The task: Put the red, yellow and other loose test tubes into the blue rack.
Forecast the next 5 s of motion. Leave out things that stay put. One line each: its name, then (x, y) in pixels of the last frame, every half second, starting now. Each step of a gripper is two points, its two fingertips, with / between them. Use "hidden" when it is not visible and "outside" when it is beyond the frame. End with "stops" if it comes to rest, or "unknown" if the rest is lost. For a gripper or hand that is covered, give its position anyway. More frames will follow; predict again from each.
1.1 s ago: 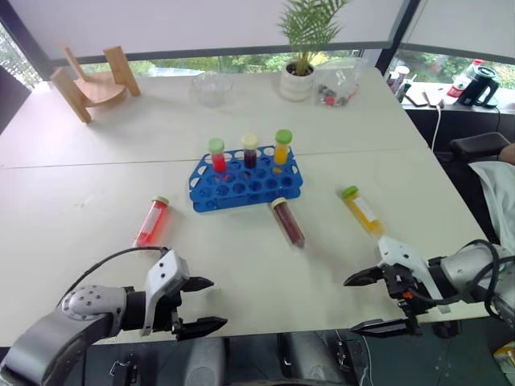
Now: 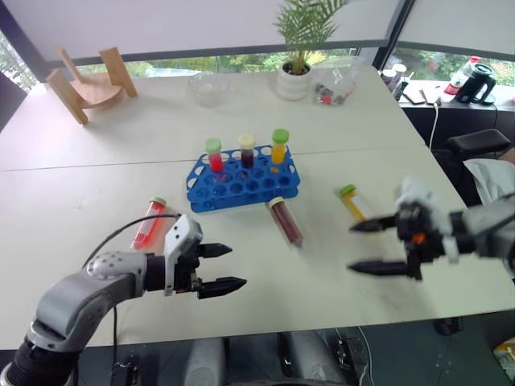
yellow test tube with green cap: (360, 210) (365, 209) (369, 206) (340, 185) (284, 159) (282, 162) (284, 168) (281, 169) (280, 168) (291, 166) (283, 166)
dark brown test tube with cream cap: (286, 221) (287, 222) (287, 222) (285, 221) (283, 220) (283, 220) (283, 220) (281, 221) (280, 222) (284, 229) (252, 152)
left gripper: (233, 249)/(247, 281) (235, 222)/(245, 261) (230, 202)/(235, 244) (206, 197)/(214, 234) (192, 186)/(203, 221) (195, 187)/(204, 222) (200, 192)/(209, 228) (210, 197)/(221, 234) (212, 202)/(227, 237) (215, 200)/(229, 234) (183, 175)/(199, 205)
right gripper: (349, 229)/(347, 267) (359, 193)/(352, 216) (360, 196)/(353, 204) (336, 171)/(323, 178) (294, 142)/(275, 145) (296, 143)/(275, 155) (309, 153)/(284, 178) (301, 204)/(284, 221) (280, 210)/(266, 225) (286, 220)/(275, 233) (259, 142)/(239, 151)

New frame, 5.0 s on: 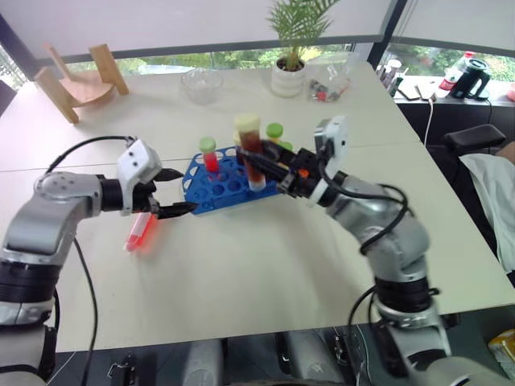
yellow test tube with green cap: (283, 166) (283, 166) (283, 166) (283, 166) (283, 166) (283, 166) (286, 166) (290, 166) stops
dark brown test tube with cream cap: (252, 152) (252, 151) (247, 158) (249, 160) (253, 171) (252, 173) (254, 174) (258, 173) (260, 172) stops
red test tube with green cap: (142, 224) (142, 224) (142, 224) (142, 224) (142, 224) (142, 224) (150, 214) (180, 166) (218, 154) (225, 162) (231, 167)
left gripper: (183, 175)/(199, 205) (183, 172)/(196, 203) (183, 179)/(196, 210) (181, 178)/(194, 208) (173, 187)/(183, 211) (162, 200)/(169, 216) (163, 202)/(169, 212) (181, 151)/(193, 157) (212, 139)/(228, 144) (220, 148)/(236, 153) (225, 154)/(241, 160)
right gripper: (259, 142)/(239, 151) (261, 142)/(241, 149) (256, 153)/(238, 160) (259, 155)/(239, 162) (261, 176)/(243, 198) (257, 199)/(249, 235) (261, 208)/(256, 253) (286, 200)/(278, 240) (301, 198)/(291, 233) (300, 194)/(289, 229) (299, 192)/(287, 226)

